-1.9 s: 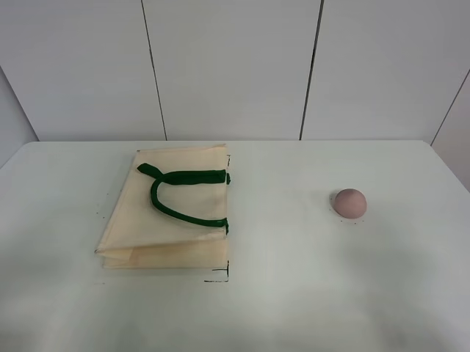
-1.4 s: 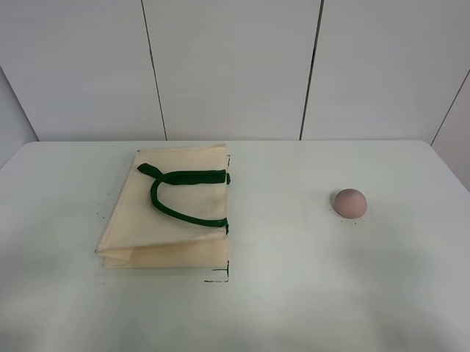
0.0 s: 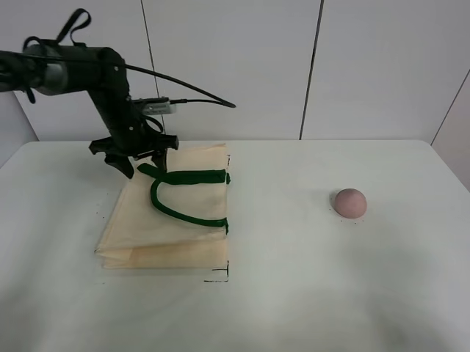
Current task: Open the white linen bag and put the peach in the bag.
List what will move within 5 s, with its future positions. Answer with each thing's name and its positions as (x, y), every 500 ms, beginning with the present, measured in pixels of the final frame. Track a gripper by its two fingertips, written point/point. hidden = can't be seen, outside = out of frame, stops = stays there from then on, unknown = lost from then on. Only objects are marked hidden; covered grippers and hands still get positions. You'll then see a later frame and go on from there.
white linen bag with green handles: (169, 208) (169, 208) (169, 208) (167, 207) (164, 199) (162, 192) stops
pink peach: (350, 203) (350, 203) (350, 203) (350, 203) (350, 203) (350, 203) (350, 203) (349, 199) (344, 186) (334, 166) (248, 114)
left gripper: (131, 179)/(164, 174) (139, 197)/(171, 196) (145, 199)/(170, 199) (153, 167)/(157, 167) (142, 109)/(147, 110) (134, 66)/(139, 67) (133, 62)/(137, 63) (131, 59)/(136, 59) (131, 59)/(136, 59) (130, 58)/(135, 58) (127, 54)/(131, 54)
right gripper: outside outside outside outside outside outside outside (329, 195)/(367, 192) (328, 184)/(352, 185) (321, 164)/(332, 170) (233, 111)/(244, 119)

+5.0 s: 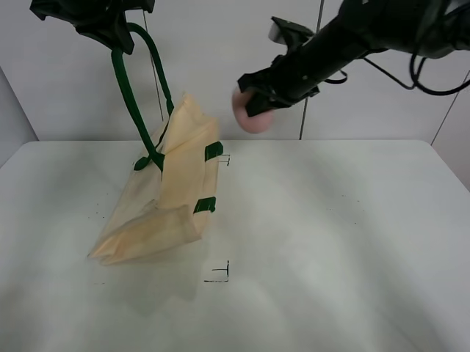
white linen bag with green handles: (162, 189) (162, 189) (163, 189) (166, 191) (166, 191) (166, 191) (166, 191) (166, 192) (168, 195) (169, 207) (168, 209)
pink peach: (253, 110) (194, 154) (187, 177) (178, 192) (178, 192) (178, 192) (178, 192) (178, 192) (178, 193) hidden hidden
left gripper: (127, 54)/(131, 54) (127, 54)/(131, 54) (127, 54)/(131, 54) (128, 54)/(132, 55) (128, 54)/(132, 55) (128, 54)/(132, 55) (128, 54)/(133, 55) (130, 56)/(135, 56) (137, 73)/(142, 74) (162, 150)/(167, 150) (139, 164)/(168, 165)
right gripper: (238, 107)/(249, 116) (180, 150)/(191, 158) (166, 171)/(201, 169) (234, 163)/(275, 156) (321, 155)/(364, 153) (358, 165)/(412, 164) (402, 204)/(453, 205) (453, 309)/(469, 315) outside outside outside

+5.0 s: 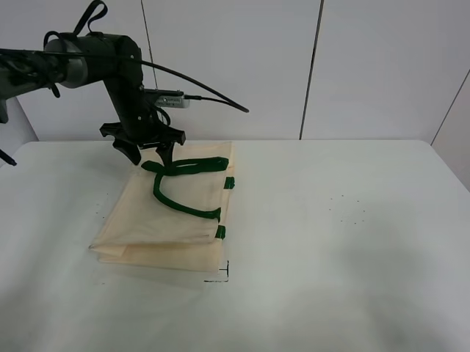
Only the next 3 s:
left gripper: (137, 165)/(167, 166) (81, 166)/(114, 165) (51, 138)/(91, 137) (6, 222)/(21, 221) outside outside outside

